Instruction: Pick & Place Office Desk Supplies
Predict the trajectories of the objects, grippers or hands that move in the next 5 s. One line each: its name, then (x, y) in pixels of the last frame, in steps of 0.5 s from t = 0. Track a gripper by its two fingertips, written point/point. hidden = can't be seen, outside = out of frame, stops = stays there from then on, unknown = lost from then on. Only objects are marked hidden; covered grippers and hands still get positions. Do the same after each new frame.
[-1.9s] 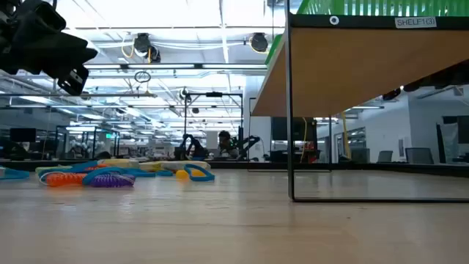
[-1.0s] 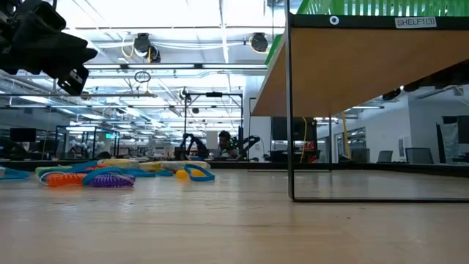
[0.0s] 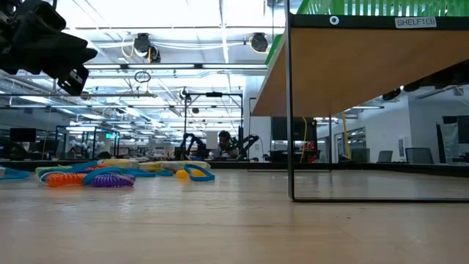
pale yellow correction tape dispenser: (120, 164) (120, 164) (120, 164) (120, 164) (120, 164) (120, 164) (120, 164) (120, 164) (119, 164) (121, 161) (126, 155)
robot's left gripper: (94, 52)/(85, 44) (94, 52)/(85, 44) (97, 48)/(89, 40) (100, 20)/(92, 10) (124, 12)/(119, 1) (161, 47)/(161, 30) (129, 118)/(129, 121) (123, 149)/(120, 155) (117, 169)/(110, 173) (116, 173)/(113, 175) (133, 161)/(133, 162)

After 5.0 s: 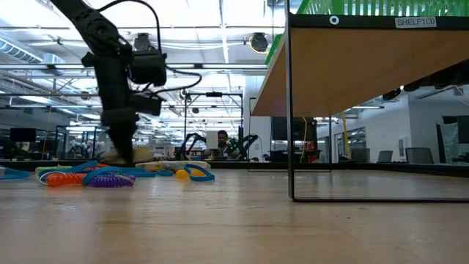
pale yellow correction tape dispenser: (126, 155) (171, 115) (213, 48) (236, 37) (259, 27) hidden hidden hidden hidden hidden hidden
robot's left gripper: (133, 161)/(133, 162) (179, 117)/(180, 115) (222, 47)/(223, 41) (235, 12)/(236, 4) (254, 9)/(256, 0) (287, 35)/(291, 26) (282, 58)/(289, 41) (278, 56)/(287, 36) (294, 26)/outside (299, 33)/(306, 10) (264, 18)/outside
robot's right gripper: (362, 107)/(355, 113) (362, 106)/(355, 112) (361, 99)/(354, 106) (360, 98)/(354, 105) (360, 98)/(354, 105) (359, 99)/(353, 105) (359, 99)/(353, 105) (359, 99)/(353, 105) (359, 99)/(354, 106) (359, 99)/(354, 105) (352, 49)/(348, 58)

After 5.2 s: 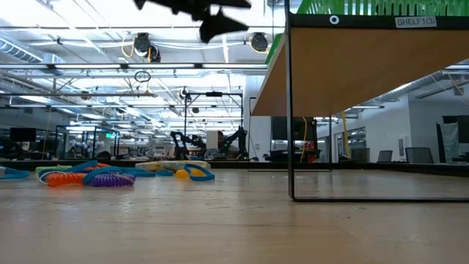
yellow and white correction tape dispenser: (155, 166) (155, 166) (155, 166) (161, 159) (174, 139) (187, 120) (213, 67) (236, 17) (240, 14) (244, 11) (246, 10)
robot's left gripper: (245, 30)/(248, 10) (195, 112)/(203, 111) (149, 143)/(162, 145) (144, 170)/(157, 173) (150, 170)/(156, 170) (176, 132)/(182, 131) (226, 48)/(229, 41) (230, 31)/(233, 28) (242, 22)/(245, 18) (245, 18)/(248, 13) (245, 18)/(248, 13)
robot's right gripper: (333, 58)/(330, 67) (314, 40)/(312, 46) (315, 40)/(312, 47) (315, 41)/(312, 47) (315, 42)/(312, 48) (315, 42)/(312, 49) (312, 41)/(310, 47) (292, 30)/(291, 42) (268, 9)/(267, 23) (247, 8)/(247, 24) (248, 12)/(248, 20)

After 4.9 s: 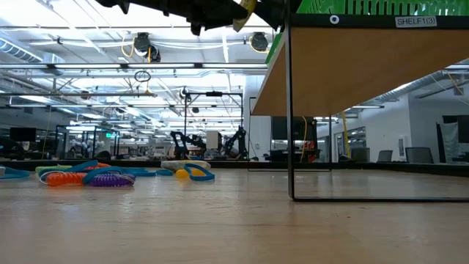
robot's left gripper: (245, 18)/(248, 13) (245, 18)/(248, 12) (234, 20)/(245, 4) (224, 27)/(234, 9) (223, 31)/(233, 14) stops
robot's right gripper: (248, 11)/(248, 21) (248, 12)/(248, 18) (252, 14)/(252, 19) (283, 46)/(284, 50) (306, 68)/(306, 71) (296, 56)/(297, 59) (287, 78)/(287, 78) (298, 83)/(298, 82) (297, 83)/(297, 83) (297, 83)/(297, 83) (306, 70)/(309, 69)

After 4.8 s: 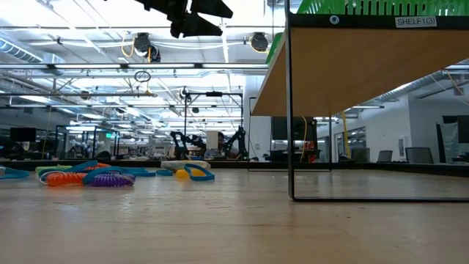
labeled yellow correction tape dispenser: (185, 166) (185, 166) (185, 166) (185, 166) (185, 166) (185, 166) (185, 166) (185, 166) (186, 166) (188, 160) (201, 114)
robot's left gripper: (222, 31)/(233, 14) (222, 34)/(232, 17) (221, 34)/(232, 17) (221, 34)/(232, 17) (221, 36)/(231, 20) (187, 89)/(197, 82) (169, 129)/(181, 131) (179, 161)/(182, 165) (177, 173)/(180, 177) (184, 172)/(187, 173) (201, 119)/(204, 118)
robot's right gripper: (300, 76)/(300, 75) (315, 75)/(317, 75) (306, 84)/(309, 84) (300, 105)/(301, 105) (298, 77)/(299, 77) (321, 48)/(321, 50) (321, 56)/(322, 58) (320, 56)/(322, 60) (321, 60)/(323, 63) (320, 70)/(321, 74) (315, 57)/(317, 62)

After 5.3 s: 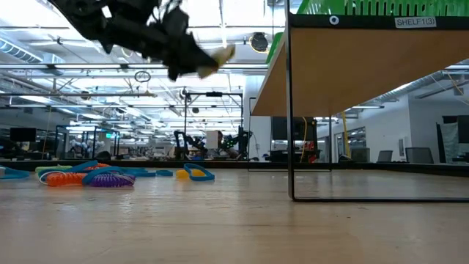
labeled yellow correction tape dispenser: (215, 62) (223, 26) (224, 21) (224, 23) (224, 25) (224, 26) hidden hidden hidden hidden hidden
robot's left gripper: (219, 64)/(221, 58) (228, 26)/(229, 19) (228, 27)/(229, 20) (228, 30)/(229, 24) (228, 30)/(229, 24) (226, 30)/(230, 17) (221, 20)/(223, 1) (220, 27)/(223, 9) stops
robot's right gripper: (311, 46)/(312, 53) (288, 28)/(287, 39) (249, 21)/(250, 36) (232, 21)/(234, 35) (233, 23)/(234, 33) (233, 25)/(234, 32) (262, 26)/(263, 31) (294, 58)/(297, 61) (293, 70)/(296, 72) (291, 75)/(294, 76) (291, 74)/(295, 75)

